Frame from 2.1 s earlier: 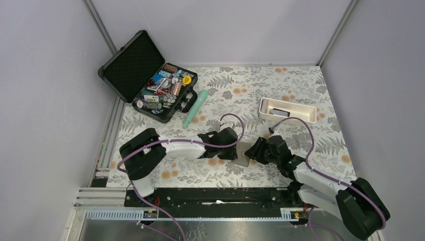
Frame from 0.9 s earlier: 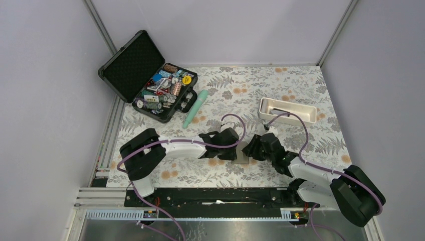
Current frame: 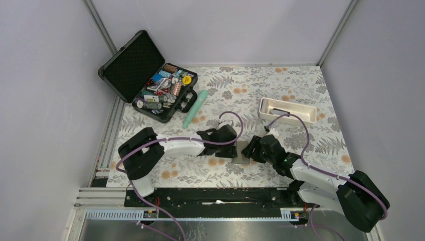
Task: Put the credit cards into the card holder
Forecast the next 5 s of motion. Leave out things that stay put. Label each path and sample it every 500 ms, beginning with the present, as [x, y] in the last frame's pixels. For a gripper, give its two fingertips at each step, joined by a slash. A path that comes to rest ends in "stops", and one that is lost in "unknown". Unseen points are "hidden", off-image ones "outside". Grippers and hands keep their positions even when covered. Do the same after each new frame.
robot's right gripper: [243, 151]/[251, 154] [243, 151]/[254, 155] [250, 149]/[260, 154] [247, 150]/[256, 154] [246, 150]/[254, 154] stops

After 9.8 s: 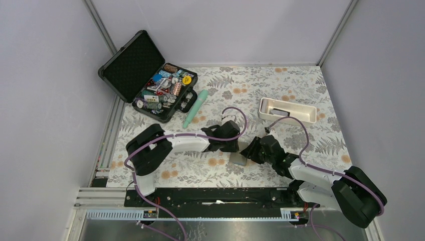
grey card holder: [240, 153] [237, 152] [232, 151] [225, 152] stops
robot's left gripper: [233, 150]/[238, 150] [230, 148]/[235, 149] [225, 148]/[230, 148] [215, 152]/[221, 152] [218, 152]/[224, 151] [220, 152]/[224, 151] stops
robot's right gripper: [242, 154]/[247, 156] [240, 152]/[245, 154] [236, 152]/[240, 153] [228, 150]/[233, 151] stops

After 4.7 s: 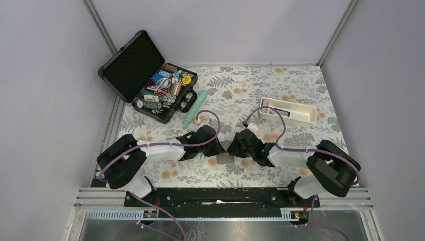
robot's right gripper: [229, 150]/[233, 151] [229, 150]/[233, 151] [230, 152]/[235, 153] [236, 157]/[246, 158] [235, 156]/[245, 158] [233, 154]/[244, 156] [231, 150]/[243, 153] [229, 148]/[237, 150] [227, 148]/[234, 150] stops

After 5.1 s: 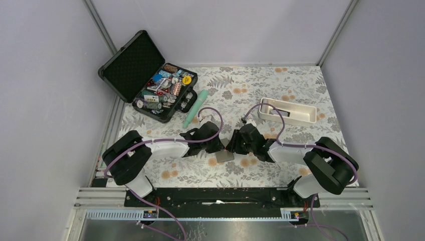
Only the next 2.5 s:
robot's left gripper: [223, 148]/[224, 148] [223, 148]/[223, 148] [219, 146]/[227, 145] [191, 121]/[208, 117] [146, 118]/[166, 112] [136, 118]/[158, 113]
robot's right gripper: [226, 148]/[232, 149] [226, 148]/[232, 149] [228, 151]/[240, 151] [251, 135]/[267, 138] [270, 118]/[287, 122] [273, 119]/[290, 122]

